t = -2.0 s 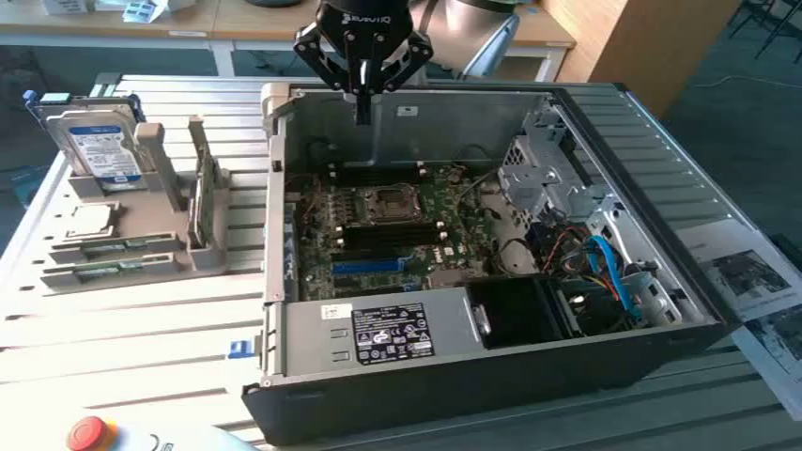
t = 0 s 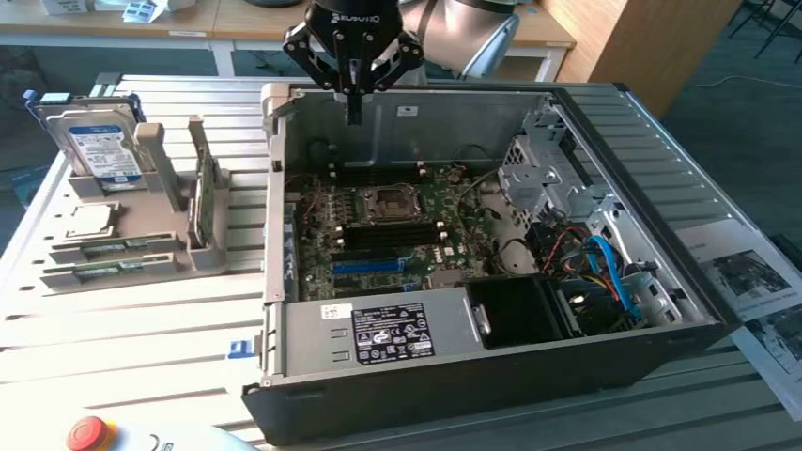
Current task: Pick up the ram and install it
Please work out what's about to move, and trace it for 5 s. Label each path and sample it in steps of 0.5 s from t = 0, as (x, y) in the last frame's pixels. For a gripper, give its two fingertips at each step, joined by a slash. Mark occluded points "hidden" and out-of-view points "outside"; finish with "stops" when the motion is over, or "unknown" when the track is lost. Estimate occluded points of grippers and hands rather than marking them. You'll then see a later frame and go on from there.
gripper: (352, 121)/(351, 121) (340, 121)/(340, 121) (327, 120)/(327, 120) (315, 119)/(315, 119) (302, 118)/(302, 118) (290, 116)/(289, 116) (276, 116)/(276, 116) (263, 115)/(263, 115) (250, 114)/(250, 114) (236, 113)/(236, 113) (223, 112)/(223, 112)

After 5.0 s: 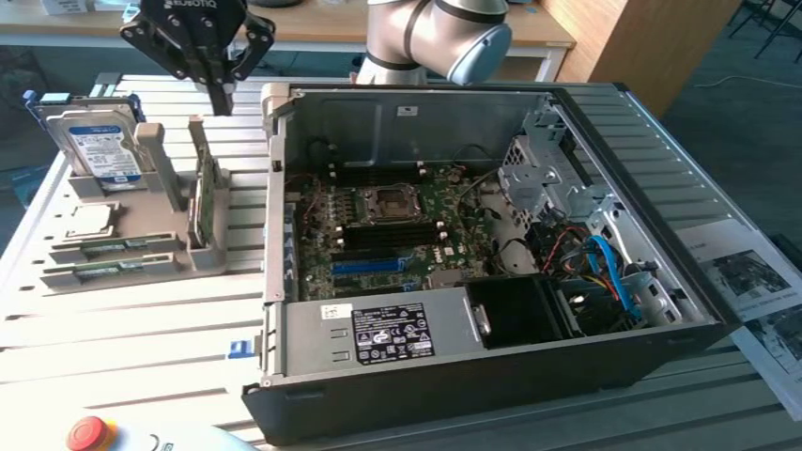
gripper: (223, 112)/(223, 112) (209, 111)/(209, 111) (196, 110)/(195, 110) (182, 109)/(182, 109) (168, 108)/(168, 108) (154, 107)/(154, 107) (139, 107)/(139, 107) (123, 106)/(123, 106) (107, 105)/(107, 105) (91, 104)/(90, 104) (75, 103)/(74, 103)

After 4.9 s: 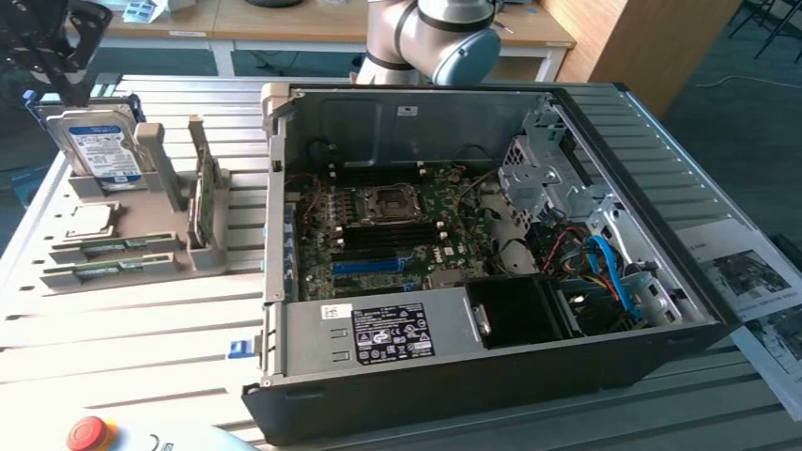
gripper: (78, 104)/(78, 104) (63, 103)/(62, 103) (55, 103)/(55, 103) stops

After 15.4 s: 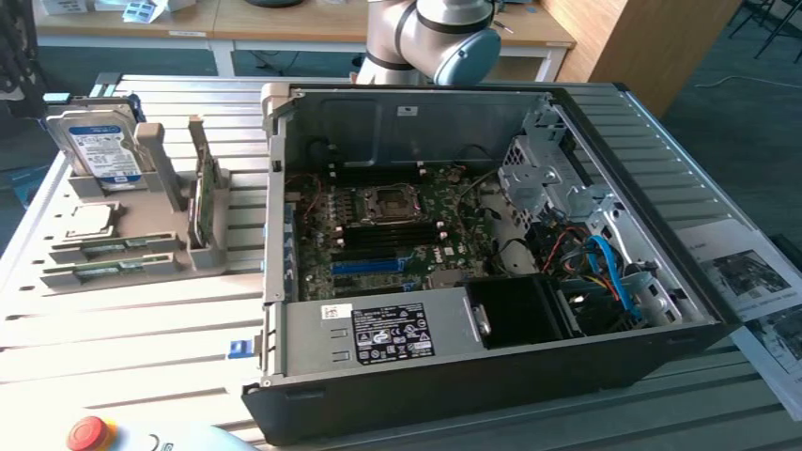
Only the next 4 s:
gripper: (34, 117)/(34, 117) (37, 121)/(37, 121) (40, 126)/(40, 126) (44, 132)/(44, 133) (48, 139)/(48, 139) (51, 144)/(51, 144) (54, 149)/(54, 149) (57, 154)/(57, 154) (60, 158)/(60, 158)

